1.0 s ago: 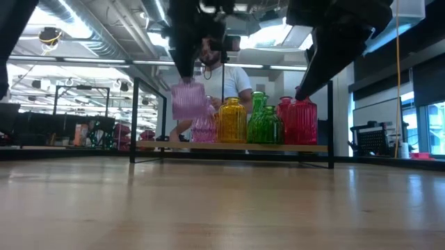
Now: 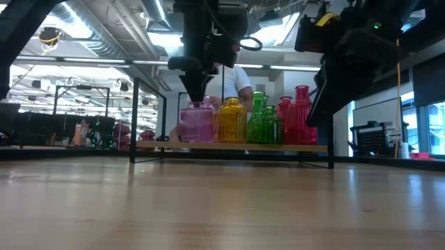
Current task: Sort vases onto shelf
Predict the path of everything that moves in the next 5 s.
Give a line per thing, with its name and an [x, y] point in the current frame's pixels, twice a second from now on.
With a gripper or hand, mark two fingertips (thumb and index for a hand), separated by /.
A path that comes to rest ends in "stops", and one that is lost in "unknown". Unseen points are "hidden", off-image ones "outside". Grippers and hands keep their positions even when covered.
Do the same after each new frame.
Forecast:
hand on the right: [211, 98]/[207, 101] [211, 98]/[207, 101] [211, 98]/[207, 101] [211, 98]/[206, 100] [211, 91]/[205, 94] [218, 77]/[211, 76] [217, 69]/[210, 67] [216, 62]/[210, 59] [215, 57]/[209, 53] [215, 56]/[209, 52] [216, 69]/[211, 68]
robot's left gripper: [200, 108]/[199, 108] [202, 108]/[201, 109] [204, 108]/[202, 109] [199, 88]/[196, 88] [185, 36]/[184, 35] [148, 29]/[146, 26] [122, 13]/[122, 13] [103, 24]/[103, 24] [103, 45]/[103, 45] [111, 56]/[111, 56] [115, 60]/[115, 60]
robot's right gripper: [309, 124]/[306, 124] [308, 124]/[306, 124] [308, 123]/[306, 124] [310, 125]/[308, 125] [305, 119]/[302, 121] [302, 50]/[300, 52] [328, 16]/[327, 17] [362, 15]/[361, 16] [370, 33]/[369, 34] [370, 49]/[369, 50] [370, 62]/[369, 63]

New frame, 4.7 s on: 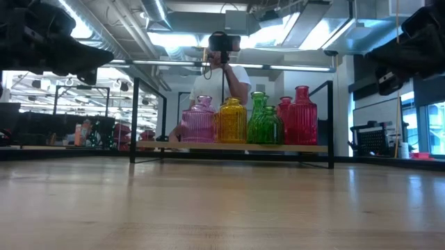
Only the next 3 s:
hand on the left: [178, 142]/[175, 149] [177, 142]/[173, 149] [176, 142]/[172, 149] [171, 142]/[166, 148] [159, 141]/[153, 144] outside outside
hand on the right: [215, 56]/[209, 51] [217, 79]/[212, 78] [220, 102]/[215, 105] outside outside outside [123, 150]/[118, 154]
robot's right gripper: [371, 53]/[370, 54] [365, 66]/[364, 67] stops

